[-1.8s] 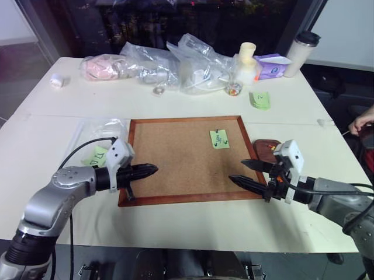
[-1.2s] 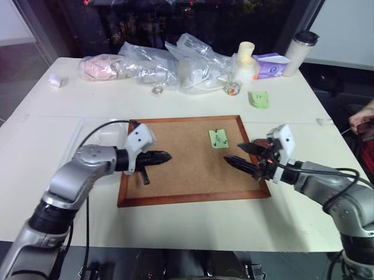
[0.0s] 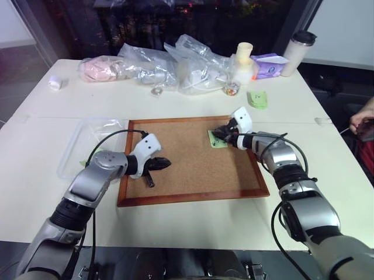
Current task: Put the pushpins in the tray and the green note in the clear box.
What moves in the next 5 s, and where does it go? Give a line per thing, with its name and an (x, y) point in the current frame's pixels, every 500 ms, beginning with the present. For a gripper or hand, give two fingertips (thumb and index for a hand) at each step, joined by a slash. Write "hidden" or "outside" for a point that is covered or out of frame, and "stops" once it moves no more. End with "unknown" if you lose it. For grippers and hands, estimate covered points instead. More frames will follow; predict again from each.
dark blue pushpin: (214, 131) (215, 126) (237, 119) hidden hidden hidden (273, 146) hidden hidden hidden hidden
dark pushpin: hidden (224, 142) (224, 142) (224, 142) (224, 142) (224, 142) (224, 142) (227, 136) (230, 131) hidden hidden
right gripper: (212, 132)/(217, 129) (213, 126)/(215, 124) (234, 119)/(236, 117) (258, 132)/(261, 131) (256, 144)/(262, 141) (235, 145)/(248, 138) (217, 145)/(235, 134) (222, 138)/(233, 131) (227, 131)/(232, 128) (244, 133)/(246, 131) (270, 141)/(272, 139)
human hand: (351, 127)/(356, 134) (349, 125)/(354, 132) (350, 126)/(354, 133) (350, 132)/(353, 140) (349, 135)/(352, 145) (350, 138)/(352, 147) (354, 139)/(356, 147) outside outside outside outside

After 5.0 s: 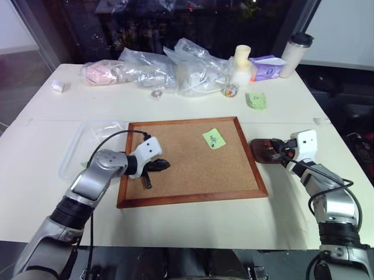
green note with handwritten characters: (214, 139) (214, 139) (214, 139) (214, 139) (214, 140) (217, 135) (220, 130) (221, 128) (223, 125) (220, 129) (211, 139)
left gripper: (171, 165)/(169, 163) (171, 166)/(170, 164) (172, 166)/(171, 164) (172, 166)/(171, 164) (171, 167)/(170, 165) (171, 167)/(170, 165) (182, 156)/(181, 154) (201, 137)/(199, 135) (219, 118)/(217, 116) (221, 123)/(220, 122) (214, 130)/(212, 129)
right gripper: (270, 141)/(272, 139) (262, 145)/(277, 140) (228, 147)/(247, 137) (205, 149)/(220, 137) (207, 147)/(213, 141) (211, 140)/(213, 139) (213, 137)/(215, 135) (214, 135)/(216, 133) (216, 133)/(217, 131) (212, 134)/(214, 132) (220, 118)/(222, 116)
human hand: outside (322, 106)/(313, 93) outside (355, 150)/(358, 159) (353, 129)/(360, 139) (356, 131)/(365, 142) (356, 139)/(366, 149) (351, 135)/(365, 142) (347, 132)/(364, 136) (342, 124)/(360, 128) (351, 135)/(357, 147)

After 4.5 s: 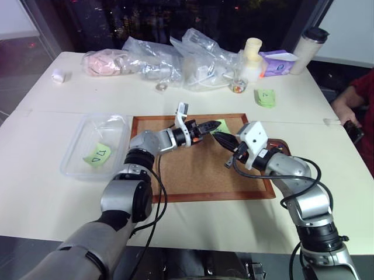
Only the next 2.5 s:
green note with handwritten characters: (220, 129) (211, 139) (216, 136) (207, 142) (200, 136) (124, 118)
left gripper: (221, 123)/(220, 122) (214, 130)/(212, 129) (225, 129)/(224, 128) (216, 136)/(215, 135) (207, 130)/(206, 129) (128, 110)/(126, 108)
right gripper: (212, 134)/(214, 132) (220, 118)/(222, 116) (277, 132)/(279, 130) (268, 143)/(285, 140) (266, 138)/(289, 135) (224, 146)/(237, 130)
human hand: (342, 124)/(360, 128) (351, 135)/(357, 147) (358, 141)/(363, 150) (361, 139)/(364, 150) (359, 132)/(364, 144) (347, 126)/(366, 121)

